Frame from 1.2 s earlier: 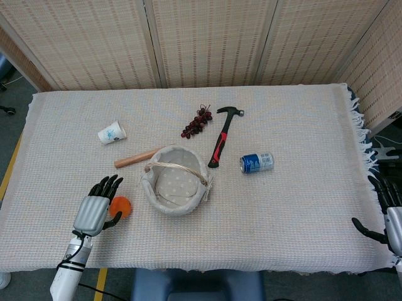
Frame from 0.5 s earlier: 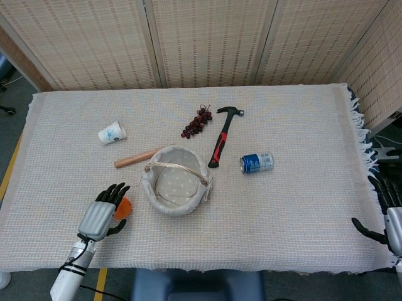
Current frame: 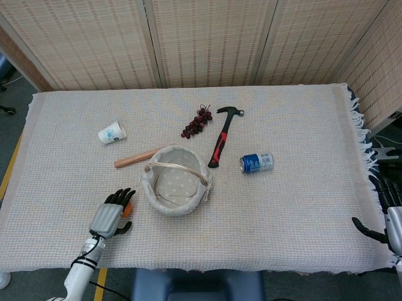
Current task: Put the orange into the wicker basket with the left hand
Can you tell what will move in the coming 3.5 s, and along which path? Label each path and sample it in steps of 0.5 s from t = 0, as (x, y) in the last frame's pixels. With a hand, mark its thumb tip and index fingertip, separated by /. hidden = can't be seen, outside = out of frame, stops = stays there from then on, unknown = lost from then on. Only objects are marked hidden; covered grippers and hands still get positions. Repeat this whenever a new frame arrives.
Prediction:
orange: (120, 208) (121, 207) (105, 198) (114, 179) (148, 184) (158, 186) (171, 194) (171, 195)
left robot hand: (130, 223)/(134, 191) (131, 212)/(133, 195) (115, 201)/(116, 189) (126, 184)/(128, 171) (160, 188)/(161, 176) (169, 189)/(170, 177) (170, 196)/(165, 169) (142, 197)/(144, 165)

